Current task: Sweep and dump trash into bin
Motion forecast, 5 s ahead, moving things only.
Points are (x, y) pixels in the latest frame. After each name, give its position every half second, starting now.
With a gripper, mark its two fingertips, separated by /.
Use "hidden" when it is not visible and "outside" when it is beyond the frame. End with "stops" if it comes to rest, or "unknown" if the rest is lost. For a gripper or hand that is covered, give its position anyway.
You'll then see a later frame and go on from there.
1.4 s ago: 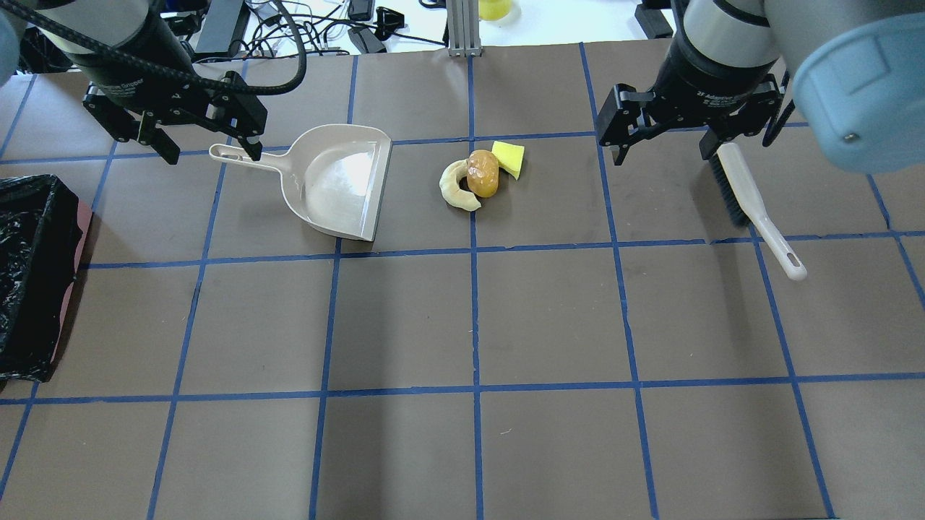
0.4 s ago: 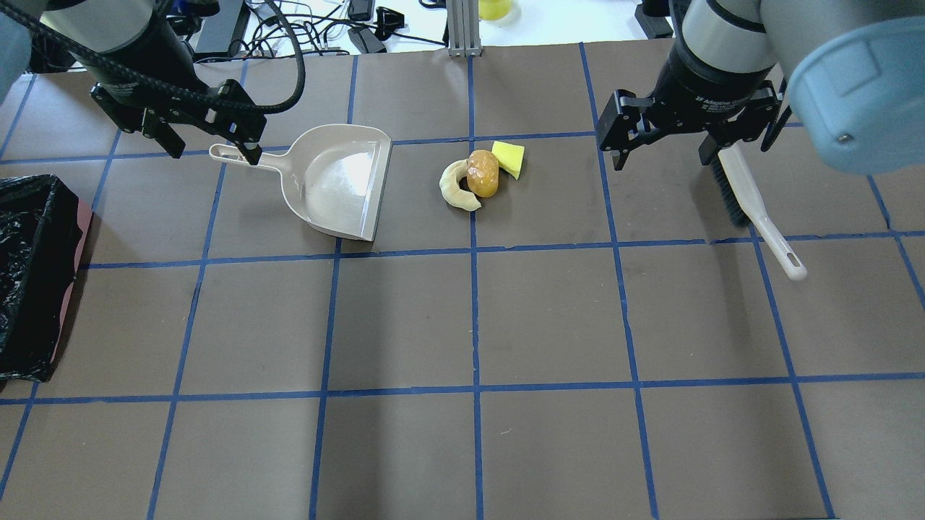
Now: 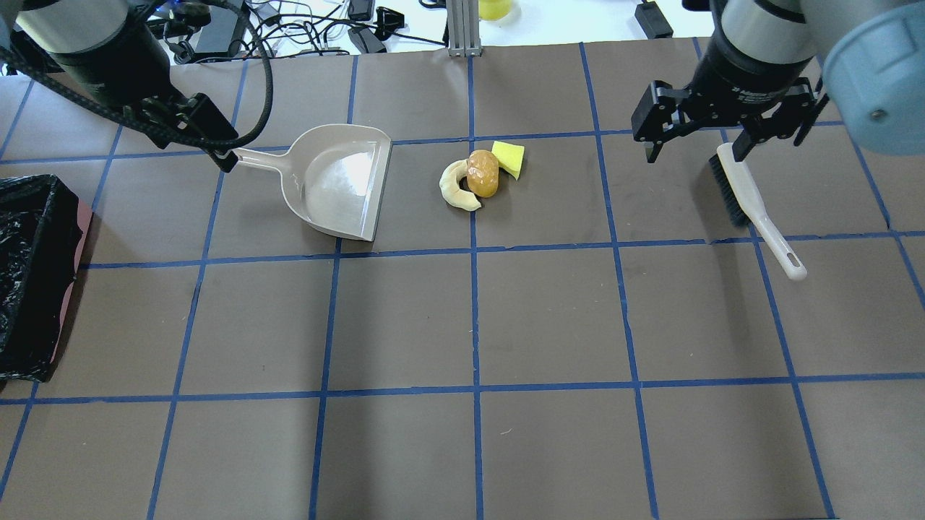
white hand brush with black bristles: (750, 201) (750, 201) (750, 201) (750, 201) (750, 201) (750, 201) (745, 199) (719, 181) (668, 171) (596, 181) (550, 175)
robot's left gripper: (174, 147)/(233, 167) (169, 142)/(202, 180) (189, 123)/(199, 168) (204, 114)/(203, 160) (239, 124)/(229, 167) (247, 139)/(235, 179) (249, 142)/(237, 181) (247, 143)/(237, 181) (248, 147)/(240, 182) (249, 157)/(243, 177) (246, 161)/(242, 175)
robot's right gripper: (652, 157)/(731, 156) (720, 164)/(794, 163) (740, 205)/(797, 194) (765, 247)/(813, 234) (757, 268)/(801, 257) (760, 271)/(796, 262) (773, 265)/(787, 262) (749, 244)/(765, 243) (670, 232)/(687, 233) (590, 246)/(607, 247) (549, 241)/(565, 240)

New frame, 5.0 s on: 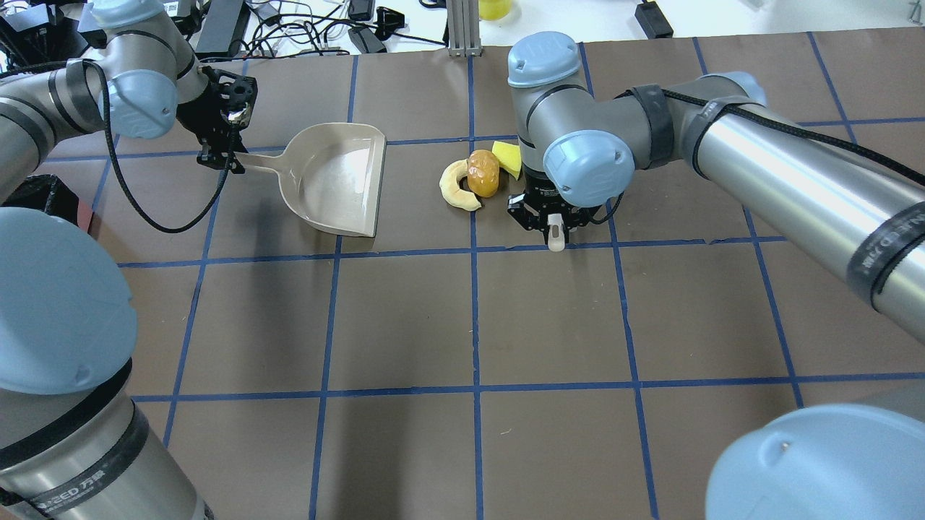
white hand brush with black bristles: (551, 175) (537, 177) (522, 179) (506, 183) (481, 193) (457, 199) (440, 199) (428, 199) (417, 198) (407, 195) (397, 192)
pale curved pastry: (455, 188) (454, 188) (452, 188) (446, 190) (425, 197) (410, 202) hidden hidden (363, 202) (362, 202) (356, 200)
brown bread roll: (483, 173) (479, 173) (475, 173) (467, 175) (445, 183) hidden hidden hidden (361, 176) (360, 176) hidden
robot's right gripper: (550, 241)/(566, 240) (547, 235)/(562, 233) (529, 241)/(544, 239) (507, 247)/(522, 246) (477, 257)/(492, 257) (448, 267)/(463, 268) (422, 263)/(437, 267) (404, 259)/(419, 263) (392, 257)/(407, 261) (386, 254)/(400, 259) (374, 250)/(389, 253)

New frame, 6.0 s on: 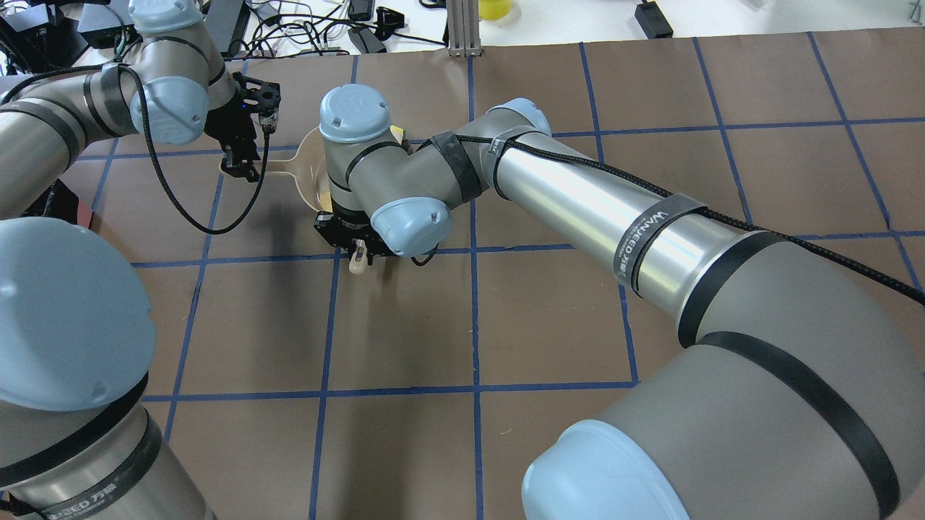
white hand brush with black bristles: (374, 192) (361, 190) (351, 187) (346, 182) (343, 180) (341, 176) (338, 170) (335, 167) (334, 164) (347, 154) (417, 125)
robot's right gripper: (354, 258)/(369, 261) (332, 254)/(348, 258) (309, 249)/(325, 254) (295, 240)/(312, 246) (290, 233)/(307, 240) (288, 232)/(304, 241) (279, 219)/(294, 229) (282, 225)/(298, 233) (297, 220)/(313, 226) (320, 213)/(336, 218) (388, 190)/(403, 195)

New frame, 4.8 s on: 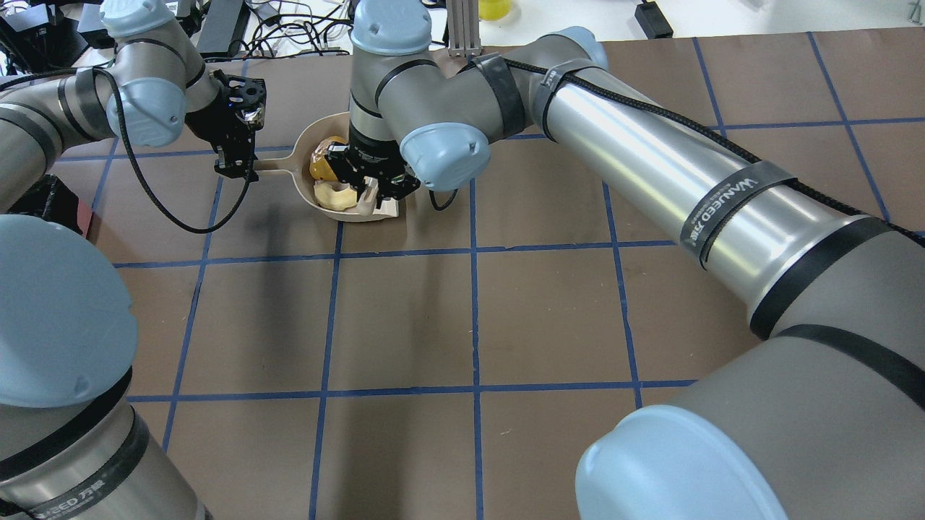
beige dustpan: (337, 166) (319, 161) (276, 149) (183, 147) (71, 166) (12, 192) hidden hidden hidden hidden hidden
white hand brush with black bristles: (382, 137) (496, 97) (613, 86) (687, 110) (733, 137) (749, 156) (743, 173) (744, 179) (747, 191) stops
pale curved pastry: (340, 195) (323, 190) (280, 181) (189, 183) (73, 200) (4, 218) hidden hidden (7, 279) hidden hidden
brown bread roll: (327, 163) (306, 157) (261, 146) (168, 146) (90, 152) hidden hidden hidden (30, 228) stops
yellow sponge wedge: hidden (363, 156) (321, 144) (219, 139) (90, 157) (17, 183) hidden hidden hidden hidden hidden
robot's left gripper: (256, 169)/(255, 182) (238, 171)/(237, 184) (194, 161)/(193, 175) (105, 165)/(102, 181) outside outside outside outside outside outside outside
robot's right gripper: (361, 199)/(377, 205) (469, 161)/(485, 165) (592, 152)/(608, 156) (692, 174)/(709, 177) (747, 203)/(764, 203) (767, 218)/(783, 217) (760, 239)/(776, 239) (760, 242)/(777, 241) (763, 243)/(783, 242) (758, 235)/(806, 232) (786, 180)/(850, 176)

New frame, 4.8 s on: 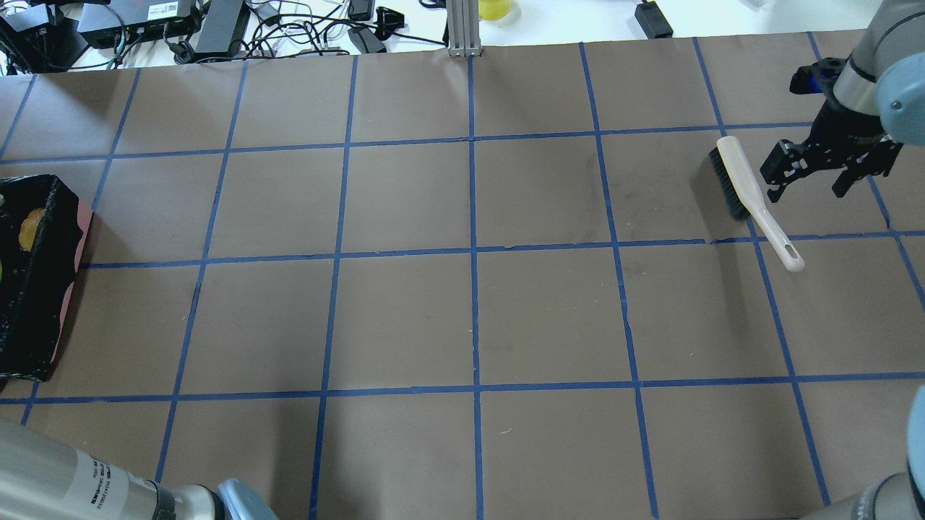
beige dustpan: hidden (18, 148) (113, 103) (261, 133) (311, 167) (323, 173) (327, 176) (330, 180) stops
robot's left gripper: outside outside (7, 89)/outside (174, 117)/(167, 131) (233, 152)/(227, 165) (246, 158)/(241, 172) (252, 162)/(247, 176) (252, 153)/(243, 180) (255, 129)/(250, 158) (248, 119)/(257, 149) (237, 122)/(279, 145)
robot's right gripper: (772, 201)/(832, 197) (816, 124)/(892, 123) (728, 82)/(808, 85) (641, 89)/(720, 87) (640, 123)/(721, 120) (633, 127)/(711, 124) (633, 124)/(711, 121) (632, 128)/(710, 126) (636, 133)/(715, 130) (637, 144)/(717, 145) (637, 144)/(716, 147)

